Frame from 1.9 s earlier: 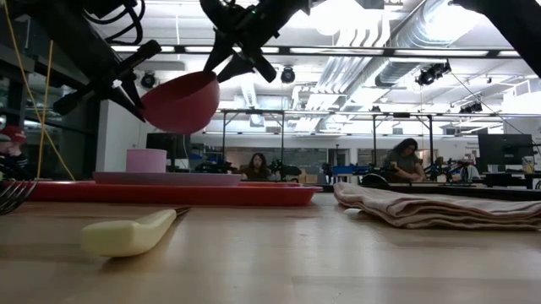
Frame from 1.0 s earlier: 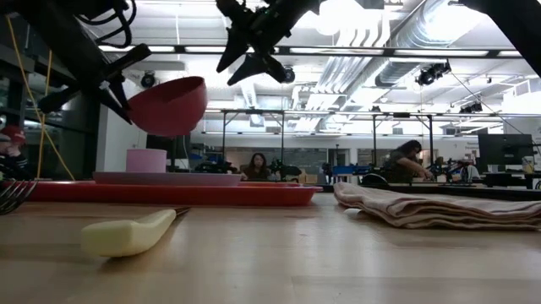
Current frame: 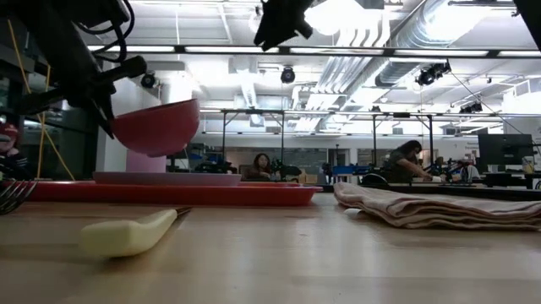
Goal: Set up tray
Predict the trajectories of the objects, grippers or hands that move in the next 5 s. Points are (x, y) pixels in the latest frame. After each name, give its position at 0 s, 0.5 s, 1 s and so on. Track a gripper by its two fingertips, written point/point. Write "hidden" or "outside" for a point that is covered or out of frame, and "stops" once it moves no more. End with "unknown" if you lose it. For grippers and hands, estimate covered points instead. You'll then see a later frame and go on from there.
red bowl: (156, 127) (164, 139) (166, 148) (167, 154) (169, 157) stops
robot's left gripper: (121, 132)/(121, 131) (130, 136)/(130, 136) (133, 145)/(134, 145) (130, 150)/(130, 150) (134, 160)/(135, 160) (132, 161)/(137, 160) (134, 154)/(139, 152) stops
robot's right gripper: (256, 43)/(262, 47) (283, 30)/(288, 32) (291, 29)/(294, 31) (322, 31)/(324, 34) (331, 48)/(333, 50) (331, 47)/(333, 50) (332, 50)/(334, 52) stops

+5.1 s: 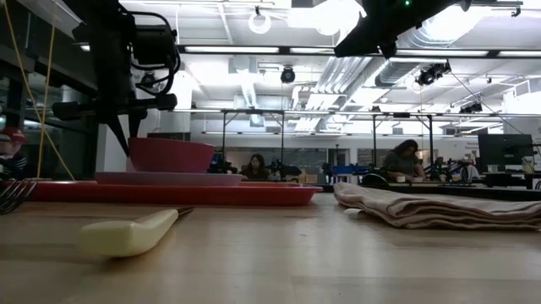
robot's left gripper: (132, 154)/(138, 153) (131, 154)/(137, 153) (130, 154)/(138, 153) (123, 155)/(144, 151) (131, 132)/(152, 124) (151, 89)/(166, 74) (150, 67)/(163, 47) (134, 50)/(144, 26) (113, 65)/(120, 43) (95, 76)/(98, 50) (83, 79)/(84, 52)
robot's right gripper: (333, 52)/(334, 54) (333, 52)/(334, 53) (333, 52)/(334, 53) (333, 53)/(334, 54) (334, 53)/(335, 54) (342, 70)/(343, 71) (344, 87)/(344, 87) (374, 117)/(374, 117) (388, 130)/(388, 130) (390, 137)/(389, 141) (376, 179)/(373, 182)

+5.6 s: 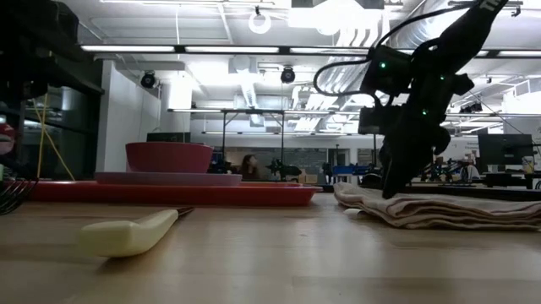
folded beige cloth napkin: (440, 208) (440, 208) (444, 210) (438, 208) (413, 199) (348, 178) (327, 178) (308, 179) (299, 181) (286, 182) (279, 182)
robot's right gripper: (383, 204)/(379, 206) (387, 215)/(383, 217) (391, 217)/(391, 217) (365, 191)/(365, 191) (346, 171)/(346, 171) (312, 127)/(312, 127) (292, 144)/(292, 144) (270, 155)/(270, 155) (264, 179)/(264, 179) (278, 181)/(278, 181) (276, 185)/(276, 185)

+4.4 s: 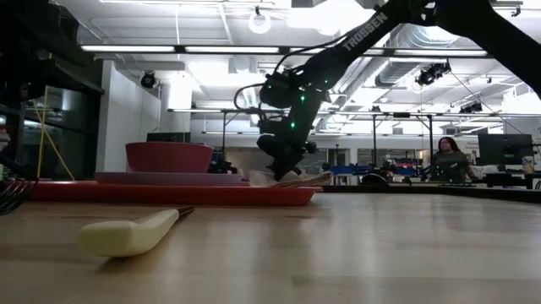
folded beige cloth napkin: (287, 182) (280, 182) (276, 182) (276, 182) (275, 183) (273, 183) stops
robot's left gripper: (83, 83)/(86, 56) (83, 83)/(86, 56) (79, 85)/(82, 58) (79, 86)/(81, 60) (84, 90)/(84, 67) (82, 93)/(82, 70) (78, 93)/(77, 71) (67, 96)/(64, 72) (50, 99)/(46, 73) (50, 98)/(37, 73) (64, 85)/(48, 61)
robot's right gripper: (275, 179)/(275, 179) (276, 185)/(276, 185) (275, 184)/(275, 184) (277, 184)/(277, 184) (275, 183)/(275, 183) (272, 185)/(272, 185) (272, 185)/(280, 185) (271, 165)/(278, 165) (285, 150)/(290, 149) (277, 114)/(282, 114) (271, 104)/(274, 105)

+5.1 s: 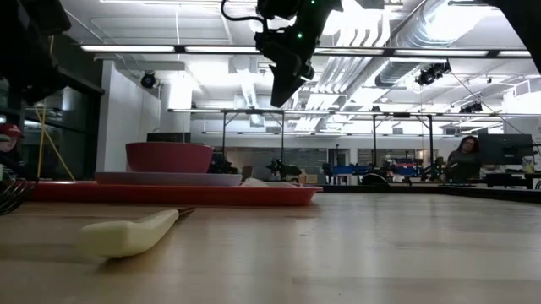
robot's left gripper: (67, 80)/(50, 54) (64, 62)/(36, 31) (56, 44)/(20, 10) (56, 35)/outside (58, 15)/outside (58, 15)/outside (59, 13)/outside (54, 12)/outside (70, 15)/outside (40, 15)/outside outside
robot's right gripper: (273, 105)/(276, 105) (281, 80)/(285, 81) (318, 44)/(322, 45) (366, 29)/(371, 32) (391, 42)/(394, 49) (403, 57)/(405, 65) (404, 65)/(405, 74) (407, 70)/(407, 79) (402, 78)/(401, 89) (404, 89)/(403, 99) (404, 92)/(404, 102)

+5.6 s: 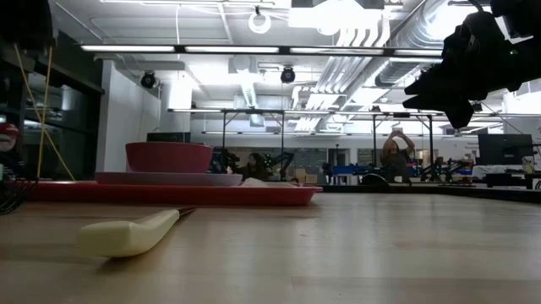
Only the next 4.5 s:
robot's left gripper: outside outside outside (10, 69)/(40, 34) outside outside outside outside/(18, 132) outside/(13, 133) outside
robot's right gripper: (404, 92)/(404, 102) (404, 92)/(404, 102) (405, 91)/(404, 101) (405, 91)/(404, 100) (405, 91)/(404, 100) (405, 91)/(404, 100) (410, 88)/(406, 97) (409, 74)/(405, 84) (421, 56)/(415, 66) (426, 55)/(419, 66)

